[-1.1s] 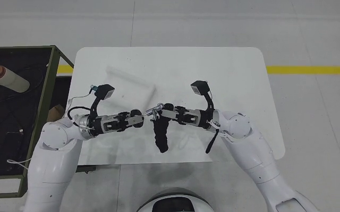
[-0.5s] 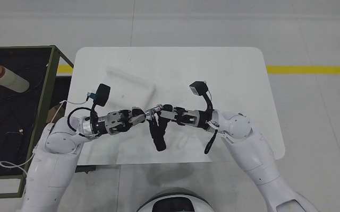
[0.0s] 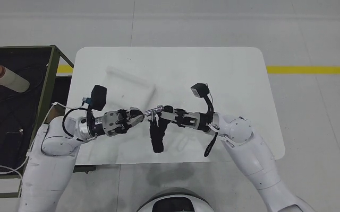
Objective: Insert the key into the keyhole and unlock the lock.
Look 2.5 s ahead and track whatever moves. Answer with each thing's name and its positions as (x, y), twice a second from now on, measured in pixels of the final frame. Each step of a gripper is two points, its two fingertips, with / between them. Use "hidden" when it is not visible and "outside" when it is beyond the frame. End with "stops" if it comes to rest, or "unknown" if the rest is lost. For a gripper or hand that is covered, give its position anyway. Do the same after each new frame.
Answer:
black sleeved chain lock: (158, 127) (159, 125) (160, 124) (160, 125) (170, 121) (178, 118)
small silver key: (144, 114) (145, 112) (146, 110) (147, 111) (166, 108) (181, 105)
robot's left gripper: (145, 115)/(145, 115) (147, 113)/(147, 113) (147, 110)/(147, 110) (147, 110)/(147, 111) (135, 97)/(152, 126) (133, 96)/(151, 127)
robot's right gripper: (160, 115)/(160, 115) (160, 112)/(160, 112) (162, 109)/(162, 109) (163, 110)/(163, 110) (187, 98)/(187, 98) (192, 100)/(193, 100)

